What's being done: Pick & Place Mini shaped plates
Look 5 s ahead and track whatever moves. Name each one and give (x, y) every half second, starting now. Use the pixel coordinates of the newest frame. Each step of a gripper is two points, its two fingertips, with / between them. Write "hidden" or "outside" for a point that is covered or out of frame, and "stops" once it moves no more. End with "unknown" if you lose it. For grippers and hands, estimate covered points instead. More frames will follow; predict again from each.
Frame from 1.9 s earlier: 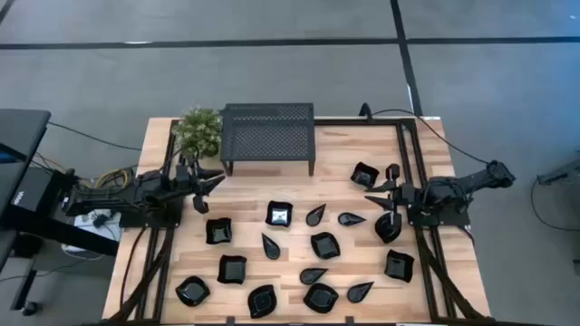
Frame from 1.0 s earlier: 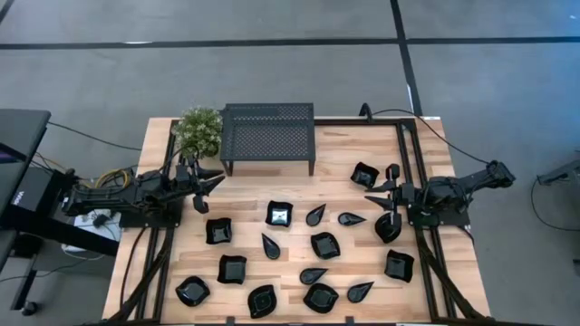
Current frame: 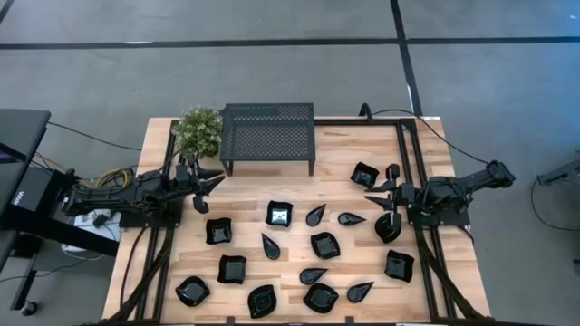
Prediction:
black square mini plate: (218, 231) (218, 231) (218, 231) (218, 231) (218, 231) (218, 231) (218, 231) (218, 231) (218, 231) (218, 231) (223, 219)
robot's left gripper: (224, 173)/(225, 177) (224, 173)/(225, 177) (224, 173)/(225, 177) (224, 173)/(225, 177) (224, 173)/(225, 177) (224, 172)/(225, 177) (226, 177)/(227, 181) (235, 192)/(234, 200) (227, 227)/(226, 236) (219, 239)/(219, 248) (219, 235)/(219, 241)
robot's right gripper: (364, 196)/(364, 191) (364, 196)/(364, 191) (364, 196)/(364, 191) (364, 196)/(364, 191) (364, 196)/(364, 191) (364, 196)/(364, 191) (365, 192)/(365, 187) (373, 184)/(373, 179) (373, 189)/(373, 180) (316, 174)/(319, 161) (298, 169)/(301, 158)

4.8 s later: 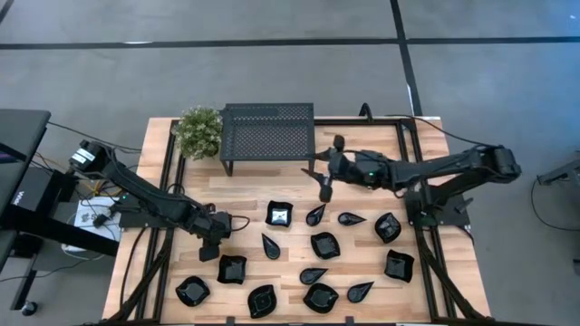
black square mini plate: (218, 231) (231, 200) (243, 170) (245, 152) (239, 143) (236, 138) stops
robot's left gripper: (219, 234)/(219, 243) (226, 238)/(226, 238) (249, 194)/(249, 195) (239, 149)/(239, 149) (236, 143)/(236, 144) (244, 152)/(244, 158) (241, 219)/(240, 225) (243, 259)/(241, 265) (239, 277)/(238, 283) (237, 278)/(236, 284) (235, 280)/(233, 286)
robot's right gripper: (300, 169)/(304, 157) (298, 169)/(301, 159) (299, 169)/(301, 159) (299, 169)/(301, 159) (299, 169)/(301, 159) (299, 169)/(301, 159) (295, 174)/(297, 164) (289, 166)/(293, 156) (288, 183)/(290, 172) (290, 209)/(291, 197) (290, 210)/(291, 198)

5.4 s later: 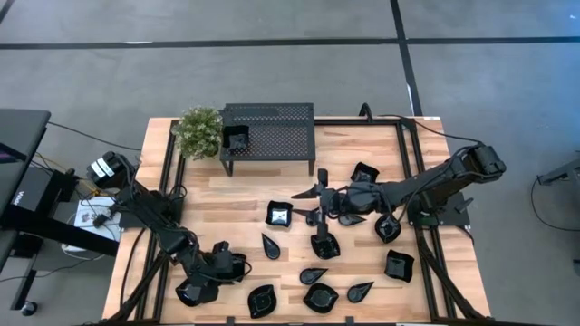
black square mini plate: (232, 267) (237, 245) (241, 223) (243, 195) (237, 146) (236, 137) stops
robot's left gripper: (234, 278)/(233, 284) (234, 272)/(234, 275) (244, 272)/(244, 272) (244, 196)/(244, 196) (238, 150)/(238, 150) (237, 146)/(237, 146) (244, 146)/(245, 151) (245, 184)/(245, 191) (244, 206)/(243, 213) (245, 206)/(244, 213) (246, 219)/(244, 225)
robot's right gripper: (291, 211)/(291, 200) (291, 211)/(291, 200) (291, 210)/(291, 199) (290, 207)/(291, 195) (290, 207)/(291, 195) (290, 206)/(291, 195) (288, 208)/(289, 197) (276, 230)/(275, 220) (277, 228)/(277, 218) (277, 226)/(277, 221) (276, 227)/(276, 226)

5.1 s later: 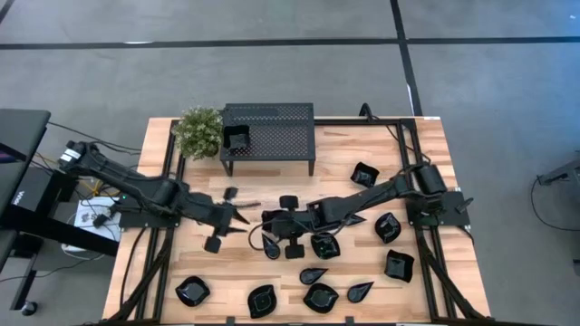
black square mini plate: (275, 222) (274, 232) (274, 234) (269, 206) (265, 179) (256, 153) (236, 136) stops
robot's left gripper: (249, 225)/(247, 231) (263, 235)/(259, 245) (262, 238)/(260, 242) (261, 243)/(261, 243) (269, 230)/(269, 230) (255, 152)/(256, 152) (235, 142)/(235, 142) (244, 140)/(245, 146) (262, 187)/(261, 194) (258, 228)/(256, 234) (257, 221)/(257, 227)
robot's right gripper: (275, 230)/(275, 230) (276, 242)/(276, 242) (273, 244)/(273, 244) (269, 238)/(268, 233) (287, 225)/(285, 214) (312, 207)/(312, 206) (309, 190)/(309, 189) (305, 189)/(305, 189) (301, 194)/(302, 192) (300, 205)/(301, 199) (317, 195)/(319, 189)

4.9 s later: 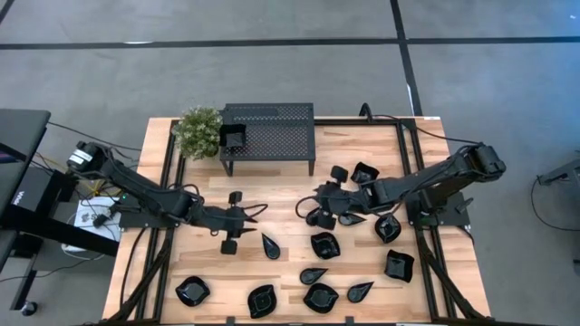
black square mini plate: (364, 175) (364, 175) (364, 175) (364, 175) (364, 175) (364, 175) (364, 175) (360, 174) (352, 173) (327, 200) (293, 240)
robot's left gripper: (257, 223)/(256, 229) (259, 214)/(259, 220) (260, 214)/(259, 220) (260, 214)/(259, 220) (260, 214)/(259, 220) (260, 214)/(259, 220) (260, 214)/(259, 220) (260, 214)/(259, 220) (260, 214)/(259, 220) (261, 219)/(260, 225) (268, 242)/(266, 249)
robot's right gripper: (311, 197)/(313, 191) (342, 179)/(346, 175) (352, 180)/(361, 173) (353, 184)/(361, 177) (351, 183)/(358, 178) (351, 183)/(358, 178) (352, 184)/(358, 179) (352, 182)/(356, 178) (352, 183)/(352, 183) (314, 206)/(314, 206) (296, 256)/(296, 256)

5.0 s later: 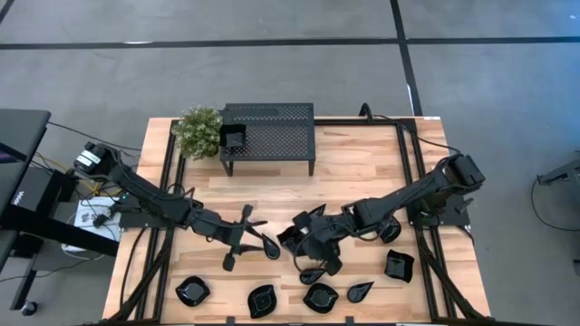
black square mini plate: (293, 240) (285, 235) (284, 235) (282, 235) (281, 228) (280, 222) (264, 186) (231, 135) (233, 131) (237, 125) (237, 125)
robot's left gripper: (268, 242)/(266, 249) (277, 238)/(273, 248) (277, 238)/(274, 246) (275, 243)/(275, 243) (275, 245)/(274, 245) (273, 248)/(273, 248) (260, 194)/(260, 194) (228, 150)/(228, 150) (235, 149)/(235, 150) (240, 144)/(240, 145) (240, 143)/(241, 149)
robot's right gripper: (296, 256)/(296, 256) (288, 250)/(288, 250) (287, 249)/(287, 249) (285, 250)/(285, 249) (281, 250)/(277, 241) (300, 241)/(297, 230) (316, 257)/(313, 250) (309, 241)/(307, 233) (306, 235)/(305, 228) stops

